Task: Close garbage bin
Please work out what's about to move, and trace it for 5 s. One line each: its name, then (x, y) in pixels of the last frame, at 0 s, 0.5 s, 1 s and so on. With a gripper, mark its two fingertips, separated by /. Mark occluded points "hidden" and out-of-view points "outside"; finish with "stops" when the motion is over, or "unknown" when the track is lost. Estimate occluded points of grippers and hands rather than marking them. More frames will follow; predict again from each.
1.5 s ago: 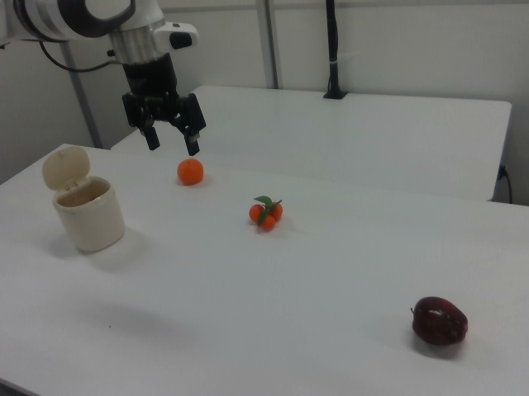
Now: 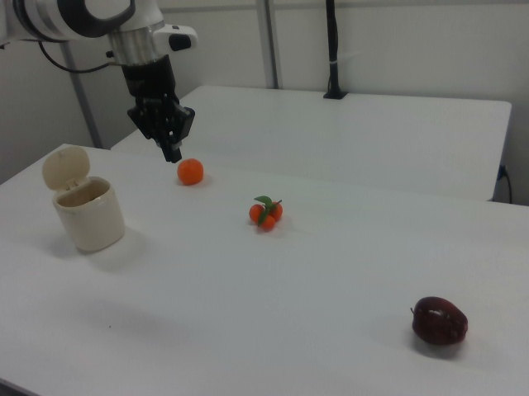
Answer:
cream garbage bin lid: (66, 168) (66, 168) (66, 168) (66, 168) (66, 168) (66, 168) (71, 175) (76, 182) (81, 189) stops
black robot gripper: (170, 161)/(176, 162) (159, 157)/(164, 157) (122, 147)/(127, 147) (81, 135)/(85, 135) (55, 138)/(58, 138) (52, 146)/(56, 146) (64, 161)/(67, 161) (75, 177)/(79, 177) (85, 192)/(88, 192) (94, 194)/(97, 194) (104, 186)/(107, 186)

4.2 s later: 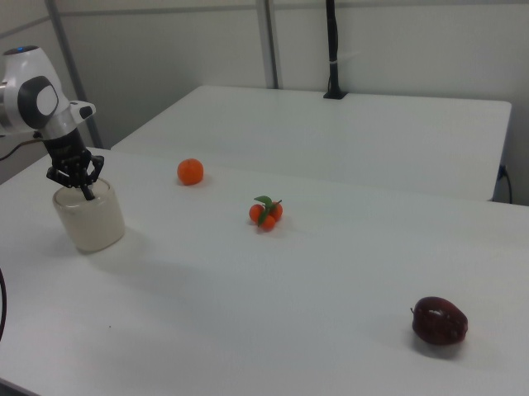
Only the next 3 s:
black robot gripper: (88, 199)/(92, 199) (98, 191)/(101, 190) (108, 183)/(111, 182) (127, 177)/(133, 176) (155, 172)/(166, 173) (171, 167)/(193, 169) (164, 162)/(204, 166)

